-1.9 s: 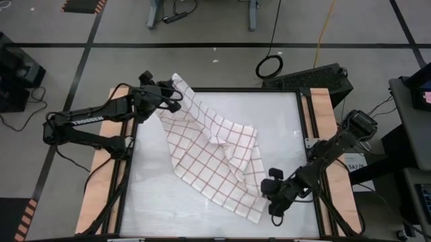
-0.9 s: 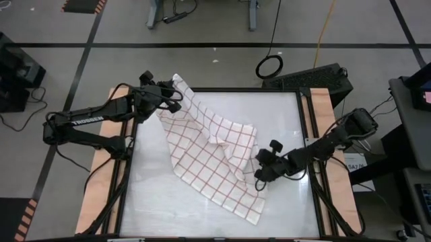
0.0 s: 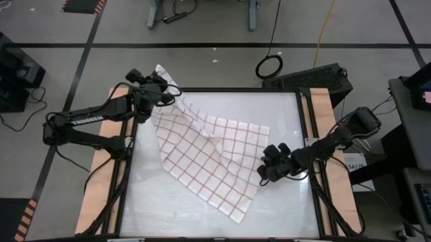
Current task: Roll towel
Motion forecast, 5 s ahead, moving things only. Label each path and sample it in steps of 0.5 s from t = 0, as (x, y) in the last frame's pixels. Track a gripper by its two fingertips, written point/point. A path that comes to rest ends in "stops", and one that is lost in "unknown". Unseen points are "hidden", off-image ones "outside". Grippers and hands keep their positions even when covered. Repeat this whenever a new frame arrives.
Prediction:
white towel with red checks: (208, 148) (211, 148) (213, 150) (214, 152) (215, 153) stops
robot's left gripper: (156, 71)/(156, 71) (163, 74)/(163, 74) (176, 82)/(176, 82) (182, 88)/(182, 88) (188, 96)/(188, 96) (194, 102)/(194, 102) (195, 102)/(195, 102) (186, 103)/(191, 111) (178, 126)/(187, 134) (180, 127)/(189, 134) (176, 121)/(176, 121)
robot's right gripper: (265, 159)/(265, 159) (265, 159)/(265, 159) (243, 135)/(243, 135) (222, 111)/(222, 106) (203, 104)/(204, 94) (198, 105)/(198, 95) (198, 101)/(198, 100) (203, 87)/(203, 87) (204, 84)/(204, 84) (205, 85)/(205, 85) (214, 90)/(214, 90)

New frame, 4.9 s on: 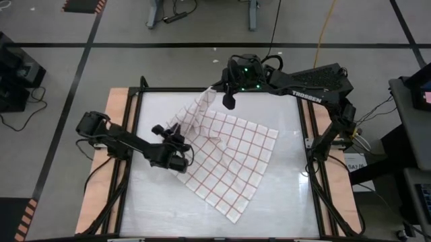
robot's left gripper: (177, 123)/(179, 124) (178, 129)/(182, 134) (180, 127)/(192, 134) (180, 118)/(189, 124) (165, 103)/(172, 108) (179, 126)/(186, 136) (183, 129)/(193, 140) (182, 126)/(190, 133) (183, 127)/(183, 127) (177, 129)/(177, 129) (167, 125)/(167, 125)
robot's right gripper: (212, 87)/(212, 87) (214, 90)/(214, 90) (214, 90)/(214, 89) (215, 91)/(215, 91) (218, 95)/(218, 95) (217, 93)/(217, 93) (216, 92)/(216, 92) (215, 92)/(215, 91) (216, 92)/(216, 92) (219, 96)/(219, 96) (222, 88)/(222, 88)

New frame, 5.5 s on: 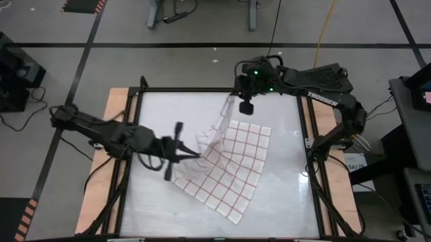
robot's left gripper: (201, 160)/(200, 160) (217, 159)/(217, 160) (230, 164)/(230, 164) (239, 170)/(239, 170) (236, 166)/(236, 166) (232, 160)/(232, 160) (232, 161)/(231, 162) (232, 159)/(232, 161) (213, 156)/(211, 165) (185, 171)/(184, 184) (180, 175)/(182, 187)
robot's right gripper: (233, 91)/(233, 91) (243, 63)/(243, 63) (258, 87)/(258, 86) (266, 101)/(266, 101) (266, 114)/(270, 108) (257, 145)/(258, 138) (253, 165)/(254, 159) (248, 174)/(250, 167) (246, 170)/(246, 170) stops

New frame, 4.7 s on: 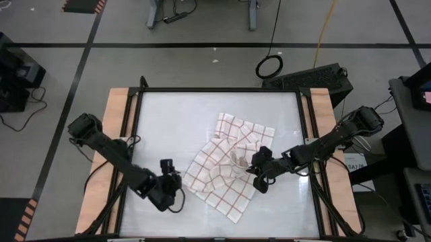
white towel with red checks: (231, 167) (231, 167) (230, 165) (226, 159) (222, 158) (221, 158) (221, 157) (221, 157) (220, 157) (215, 156) (213, 156)
robot's left gripper: (180, 173)/(181, 185) (182, 175)/(183, 187) (183, 174)/(184, 179) (173, 147)/(173, 147) (172, 147)/(173, 148) (165, 157)/(170, 167) (189, 170)/(193, 181) (176, 154)/(181, 162) (173, 150)/(173, 151) (166, 139)/(166, 139) (164, 137)/(164, 137)
robot's right gripper: (246, 171)/(246, 171) (245, 173)/(245, 173) (244, 175)/(244, 175) (239, 175)/(239, 175) (230, 182)/(230, 182) (214, 182)/(214, 182) (213, 173)/(213, 173) (215, 171)/(215, 171) (215, 173)/(215, 172) (213, 175)/(213, 175) (200, 199)/(201, 195)

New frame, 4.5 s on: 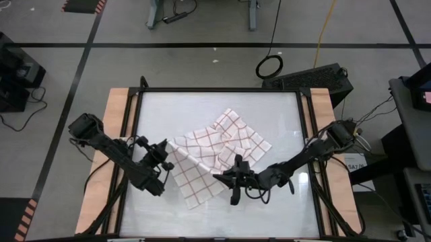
robot's right gripper: (213, 175)/(213, 175) (200, 199)/(201, 195) (216, 203)/(217, 189) (243, 161)/(244, 151) (240, 133)/(239, 124) (237, 152)/(236, 144) (234, 152)/(233, 146) (240, 154)/(240, 154) (257, 173)/(257, 170) (249, 161)/(249, 151) (241, 167)/(240, 161)

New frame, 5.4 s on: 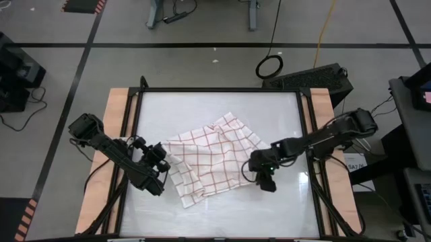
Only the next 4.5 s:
white towel with red checks: (213, 160) (213, 161) (213, 161) (214, 161) (214, 162) (214, 161) (213, 155) (213, 150) stops
robot's right gripper: (256, 184)/(256, 181) (258, 168)/(259, 162) (255, 165)/(257, 159) (255, 161)/(256, 161) (258, 165)/(259, 163) (256, 162)/(256, 162) (261, 134)/(261, 134) (266, 121)/(266, 121) (265, 124)/(265, 124) (266, 117)/(268, 113)

